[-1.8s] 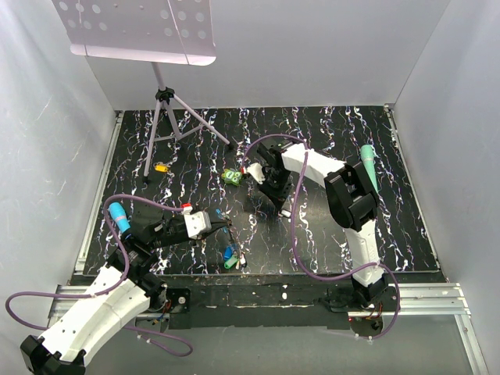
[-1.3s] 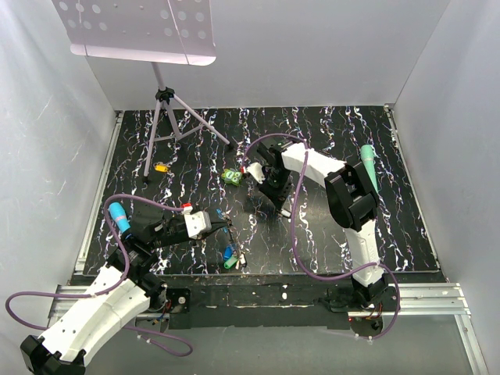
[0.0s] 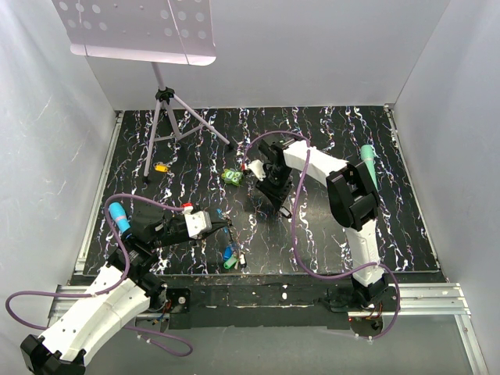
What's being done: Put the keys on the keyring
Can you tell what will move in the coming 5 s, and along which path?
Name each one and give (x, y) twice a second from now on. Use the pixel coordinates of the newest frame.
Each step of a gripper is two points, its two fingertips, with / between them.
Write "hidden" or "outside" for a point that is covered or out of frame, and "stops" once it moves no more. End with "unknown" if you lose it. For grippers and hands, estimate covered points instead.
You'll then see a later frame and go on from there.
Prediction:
robot's right gripper: (277, 210)/(279, 206) (277, 212)/(281, 207) (279, 212)/(283, 205) (278, 198)/(281, 192) (279, 202)/(282, 196) (282, 207)/(285, 199) (278, 208)/(281, 202) (275, 209)/(279, 204) (279, 207)/(284, 202) stops

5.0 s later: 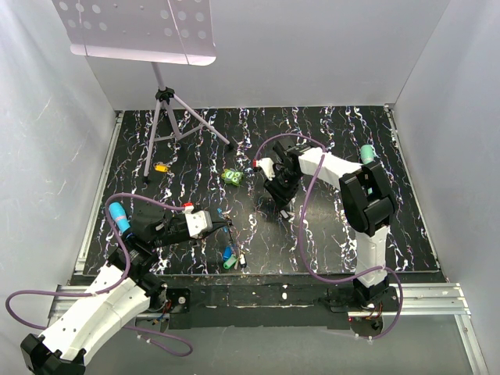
keyring with blue and green tags: (231, 245) (231, 245) (231, 245) (231, 245) (231, 244) (231, 242) (231, 236) (234, 233) (235, 232) (236, 233) (232, 234)
key with black and white tag: (285, 214) (285, 214) (285, 214) (282, 214) (280, 211) (281, 197) (289, 202) (291, 225) (284, 234) (283, 230) (304, 239)
robot's right gripper: (279, 209)/(282, 205) (280, 208)/(282, 205) (280, 209)/(281, 207) (280, 209)/(280, 209) (280, 208)/(280, 208) (282, 195)/(282, 195) (289, 186)/(289, 186) (292, 220)/(292, 220) (284, 236)/(284, 236) (280, 227)/(280, 227) (317, 239)/(317, 239)

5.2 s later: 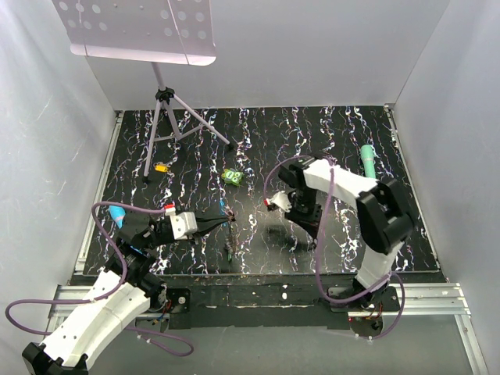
key with black and white tag: (314, 244) (306, 238) (304, 236) stops
robot's right gripper: (315, 237)/(315, 237) (302, 229)/(302, 229) (300, 229)/(300, 229) (299, 229)/(299, 229) (298, 230)/(300, 227) (295, 225)/(300, 220) (292, 224)/(296, 219) (289, 221)/(295, 218) (293, 222)/(300, 220) (293, 222)/(299, 221) (293, 213)/(299, 211)

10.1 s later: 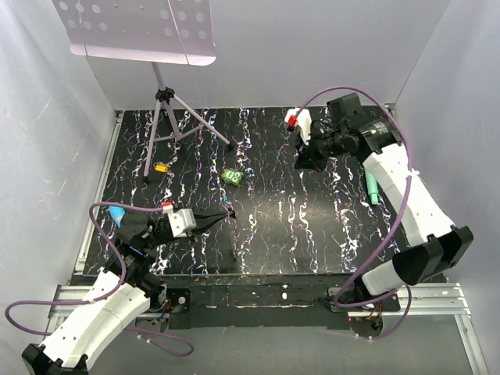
keyring with blue and green tags: (232, 229) (234, 229) (236, 230) (239, 231) (243, 232) (244, 234) (244, 234) (244, 234) (240, 236) (235, 238) (232, 239)
key with black and white tag: (298, 171) (289, 198) (281, 224) (269, 229) (259, 225) (253, 220) (250, 222) (249, 222) (269, 229) (295, 238) (312, 244)
robot's left gripper: (227, 211)/(228, 213) (227, 213)/(227, 215) (230, 213)/(231, 215) (236, 211)/(236, 213) (240, 218)/(240, 220) (240, 219)/(240, 221) (240, 219)/(240, 221) (240, 219)/(240, 221) (236, 219)/(236, 221) (228, 218)/(229, 220) (227, 218)/(228, 220)
robot's right gripper: (295, 167)/(295, 167) (294, 207)/(294, 207) (282, 225)/(282, 225) (268, 222)/(268, 222) (258, 219)/(258, 219) (252, 218)/(252, 218) (250, 220)/(250, 220) (250, 220)/(250, 220) (281, 220)/(281, 220) (317, 238)/(317, 238) (312, 236)/(312, 236)

